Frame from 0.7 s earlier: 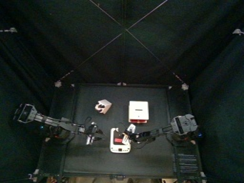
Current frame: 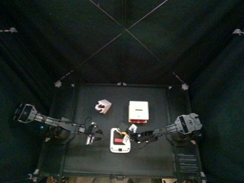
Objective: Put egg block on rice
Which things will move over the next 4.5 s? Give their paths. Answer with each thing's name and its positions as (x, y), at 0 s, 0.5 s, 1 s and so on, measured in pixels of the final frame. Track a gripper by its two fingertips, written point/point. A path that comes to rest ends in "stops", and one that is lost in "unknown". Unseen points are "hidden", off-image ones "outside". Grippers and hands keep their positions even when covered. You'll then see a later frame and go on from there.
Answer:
yellow egg block: (119, 130) (123, 129) (131, 129) (137, 131) (138, 132) (139, 134) stops
robot's right gripper: (120, 135)/(123, 130) (123, 134)/(126, 130) (131, 134)/(135, 131) (137, 135)/(141, 132) (137, 138)/(141, 136) stops

